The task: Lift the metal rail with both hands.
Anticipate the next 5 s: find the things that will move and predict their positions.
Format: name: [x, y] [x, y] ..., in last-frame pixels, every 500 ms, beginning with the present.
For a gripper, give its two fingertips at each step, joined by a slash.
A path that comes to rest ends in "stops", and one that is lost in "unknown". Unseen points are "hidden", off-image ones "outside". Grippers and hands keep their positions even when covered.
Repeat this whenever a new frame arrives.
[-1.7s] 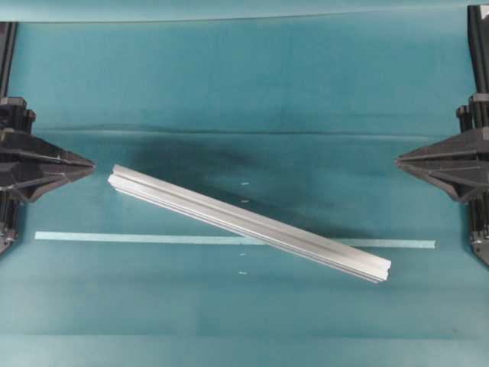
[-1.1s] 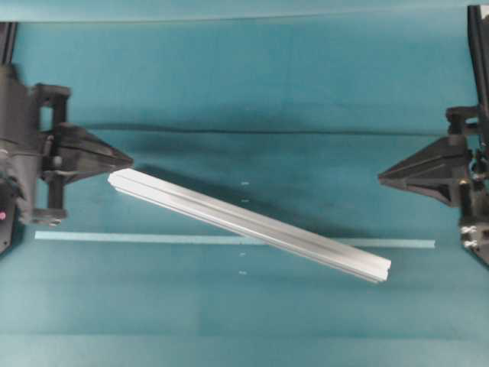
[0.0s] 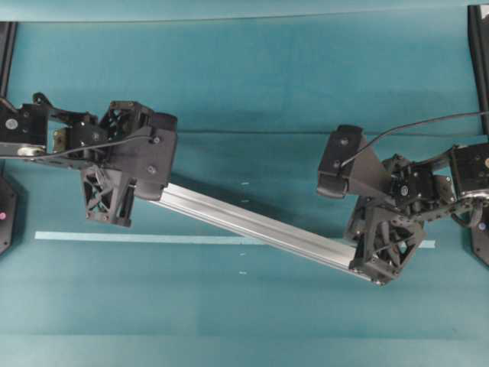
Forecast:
silver metal rail: [250, 224] [250, 224] [250, 224] [250, 224] [250, 224] [250, 224] [250, 224] [248, 223] [247, 223] [254, 210] [260, 191]
robot's left gripper: [171, 181]/[171, 181] [176, 159]/[163, 206] [175, 165]/[161, 215] [179, 167]/[166, 216] [175, 172]/[162, 219] [176, 175]/[163, 221] [175, 179]/[165, 216] [173, 186]/[167, 206] [171, 187]/[165, 207] [165, 170]/[160, 193] [156, 149]/[152, 175]
robot's right gripper: [345, 242]/[347, 235] [328, 267]/[344, 218] [325, 270]/[340, 221] [318, 275]/[333, 227] [322, 276]/[336, 230] [323, 277]/[337, 231] [323, 275]/[336, 233] [324, 267]/[331, 246] [324, 267]/[331, 246] [335, 254]/[343, 232] [354, 230]/[362, 205]

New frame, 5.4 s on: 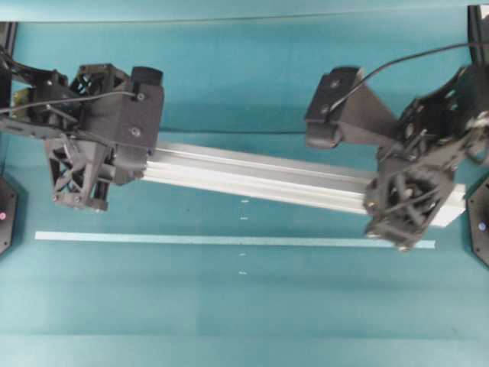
silver metal rail: [265, 177] [271, 161] [271, 153] [266, 158] [259, 171] [253, 190] [247, 206] [245, 214] [244, 218] [244, 220] [244, 223]
robot's left gripper: [155, 146]/[150, 174] [147, 149]/[141, 177] [147, 145]/[142, 174] [142, 146]/[136, 174] [151, 166]/[145, 191] [160, 187]/[154, 208] [159, 199]/[153, 218] [159, 205]/[154, 224] [160, 209]/[155, 227] [161, 211]/[156, 229] [162, 215]/[157, 233]
robot's right gripper: [372, 215]/[380, 189] [408, 187]/[414, 159] [411, 173]/[416, 143] [402, 173]/[407, 143] [373, 188]/[377, 161] [353, 205]/[356, 181] [335, 223]/[337, 200] [328, 231]/[330, 209] [325, 233]/[327, 212] [323, 237]/[325, 216] [327, 242]/[328, 221]

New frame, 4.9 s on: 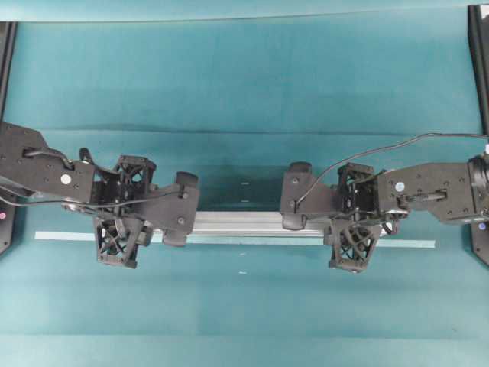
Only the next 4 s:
robot's left gripper: [163, 215]/[158, 232] [162, 216]/[157, 234] [164, 215]/[158, 235] [167, 202]/[152, 249] [167, 184]/[153, 238] [155, 153]/[147, 214] [137, 132]/[133, 197] [126, 121]/[122, 187] [119, 116]/[115, 183]
robot's right gripper: [327, 241]/[328, 221] [325, 241]/[327, 221] [322, 249]/[326, 219] [314, 260]/[319, 213] [300, 223]/[307, 171] [332, 201]/[336, 145] [372, 188]/[373, 128] [395, 181]/[394, 118] [408, 181]/[405, 118]

